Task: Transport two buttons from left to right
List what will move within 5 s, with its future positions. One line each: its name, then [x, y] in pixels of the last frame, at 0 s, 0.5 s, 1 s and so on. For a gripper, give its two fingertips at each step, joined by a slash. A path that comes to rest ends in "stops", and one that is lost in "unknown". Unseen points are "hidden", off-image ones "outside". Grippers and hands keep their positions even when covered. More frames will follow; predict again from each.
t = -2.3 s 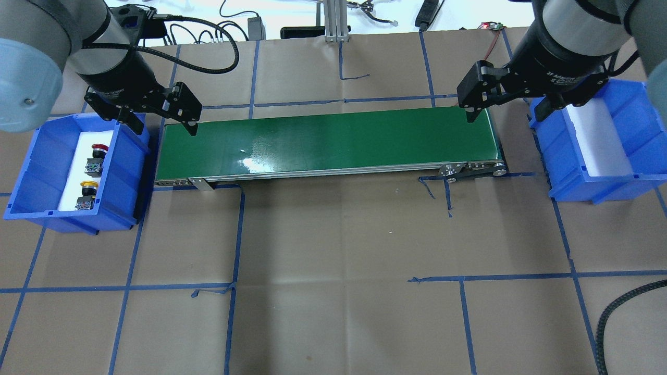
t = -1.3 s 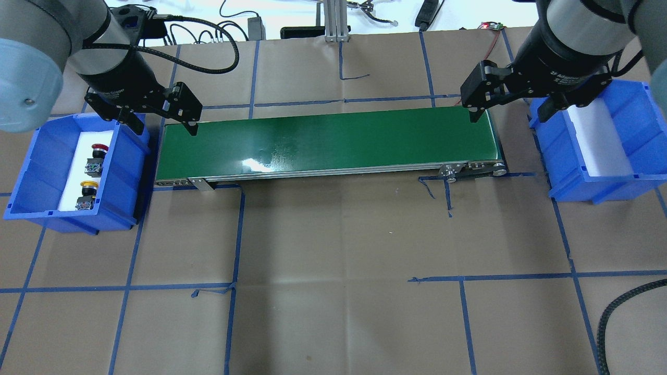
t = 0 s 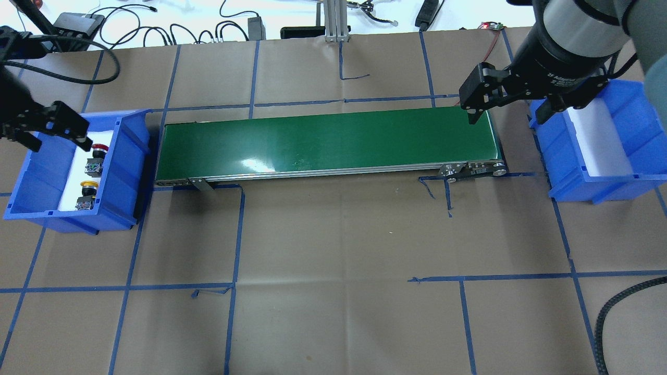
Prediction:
yellow push button: [88, 195] [88, 195] [88, 195] [88, 195] [88, 195] [88, 195] [88, 195] [88, 195] [86, 194] [75, 189] [44, 174]
robot's left gripper: [58, 140]/[106, 141] outside/[30, 169] [4, 173]/[46, 170] [42, 185]/[80, 182] [60, 196]/[96, 195] [62, 195]/[98, 194] [65, 196]/[98, 195] [73, 197]/[97, 196] [80, 200]/[95, 199] [67, 190]/[83, 189] [29, 173]/[46, 172]

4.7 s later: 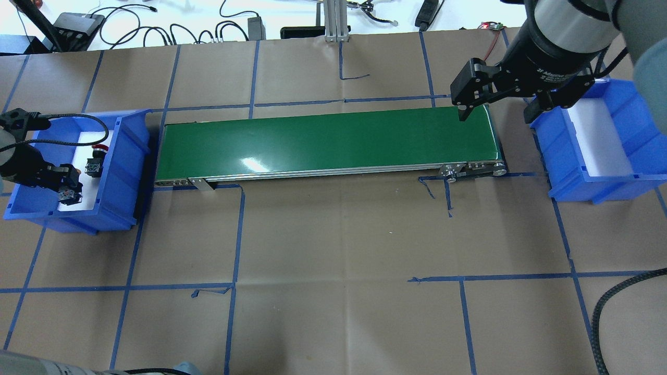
yellow push button: [71, 187] [30, 167] [55, 149] [125, 133] [179, 124] [200, 131] [209, 143] [219, 145] [227, 144] [236, 143] [245, 143]
robot's left gripper: [59, 186]/[75, 185] [13, 166]/[32, 165] [27, 138]/[45, 139] [104, 121]/[124, 121] [172, 122]/[190, 122] [193, 128]/[209, 129] [199, 142]/[215, 143] [186, 130]/[216, 130] [151, 95]/[194, 95] [68, 71]/[114, 70] [13, 84]/[55, 84]

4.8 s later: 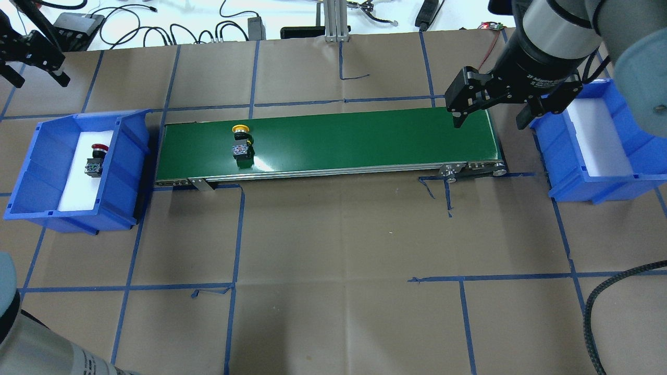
yellow push button: [242, 143] [251, 142] [259, 142] [266, 141] [275, 141] [286, 140] [295, 139] [303, 138] [311, 137] [319, 137] [327, 136]
red push button: [96, 160] [96, 160] [96, 160] [96, 160] [96, 160] [94, 160] [89, 159] [70, 146] [57, 126] [76, 111] [115, 104]
robot's left gripper: [29, 78]/[72, 77] [12, 94]/[52, 94] [36, 115]/[72, 115] [62, 137]/[97, 138] [77, 150]/[111, 151] [81, 155]/[113, 156] [82, 159]/[97, 159] [72, 149]/[87, 148] [35, 124]/[52, 124] [40, 112]/[58, 112] [109, 100]/[128, 98]

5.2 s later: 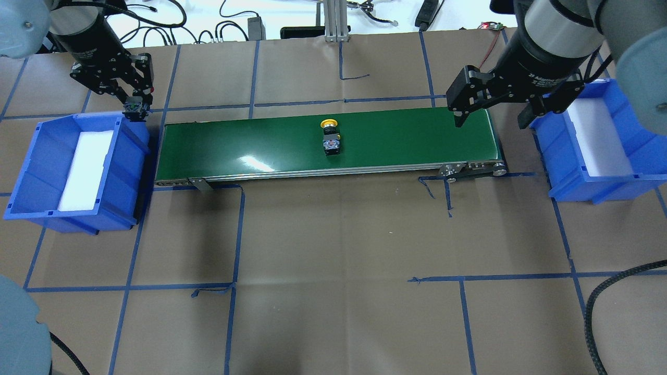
yellow push button: [330, 136] [340, 136] [346, 135] [356, 135] [364, 134] [371, 134] [379, 133] [388, 133] [395, 132] [402, 132] [407, 132]
red push button: [138, 103] [162, 119] [176, 131] [182, 143] [189, 148] [195, 149] [203, 149] [212, 148] [219, 148] [226, 148] [231, 148]
robot's left gripper: [126, 101]/[145, 99] [151, 114]/[169, 111] [169, 130]/[185, 127] [175, 143]/[191, 140] [176, 148]/[193, 145] [155, 129]/[192, 123] [137, 113]/[180, 106] [140, 106]/[189, 101] [146, 125]/[197, 122] [143, 126]/[194, 124] [135, 120]/[187, 118]
robot's right gripper: [460, 121]/[518, 123] [460, 122]/[518, 124] [459, 121]/[517, 123] [459, 121]/[517, 122] [459, 124]/[516, 125] [446, 116]/[498, 118] [429, 104]/[474, 106] [416, 104]/[456, 107] [411, 114]/[449, 117] [399, 120]/[437, 124] [396, 125]/[432, 129]

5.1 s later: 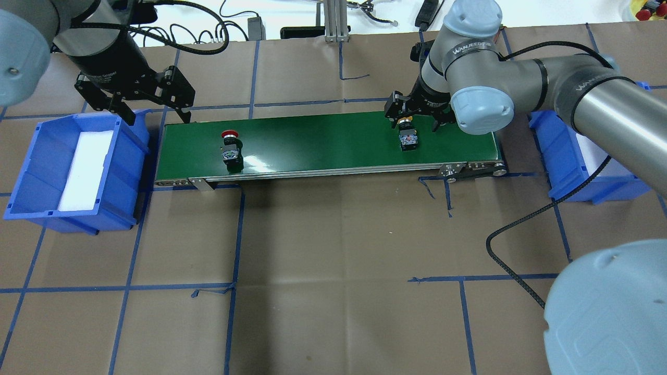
yellow push button: [407, 132] [417, 130] [436, 113] [492, 84] [561, 105] [616, 125] [608, 137] [601, 149] [594, 160] stops
red push button: [231, 148] [242, 147] [248, 147] [255, 146] [263, 145] [272, 145] [280, 144] [288, 144] [297, 144] [304, 143] [310, 142]
robot's right gripper: [396, 127]/[432, 130] [401, 133]/[429, 135] [419, 118]/[435, 118] [512, 71]/[531, 70] [609, 86]/[628, 85] [603, 134]/[620, 135] [588, 159]/[604, 160] [585, 162]/[601, 163] [579, 156]/[617, 158] [607, 113]/[650, 114] [583, 88]/[626, 87]

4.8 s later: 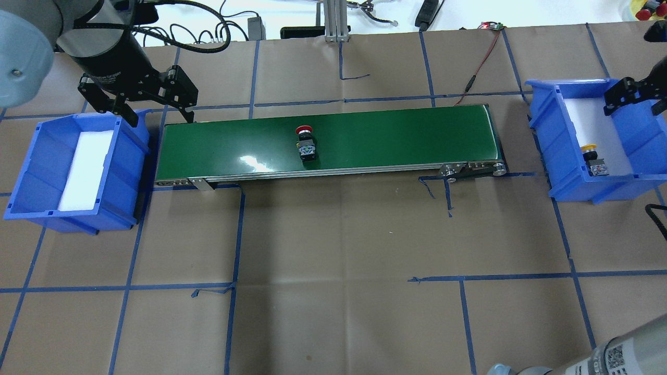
red push button: [306, 143] [317, 142] [326, 142] [336, 141] [346, 141] [353, 140] [360, 140] [369, 139] [379, 139] [390, 138] [399, 138]
robot's right gripper: [611, 96]/[656, 96] [531, 78]/[572, 75] [475, 76]/[519, 71] [460, 78]/[504, 74] [458, 79]/[502, 75] [457, 83]/[501, 79] [455, 85]/[499, 81] [453, 91]/[495, 87] [440, 99]/[480, 99] [420, 112]/[458, 112] [413, 115]/[450, 116]

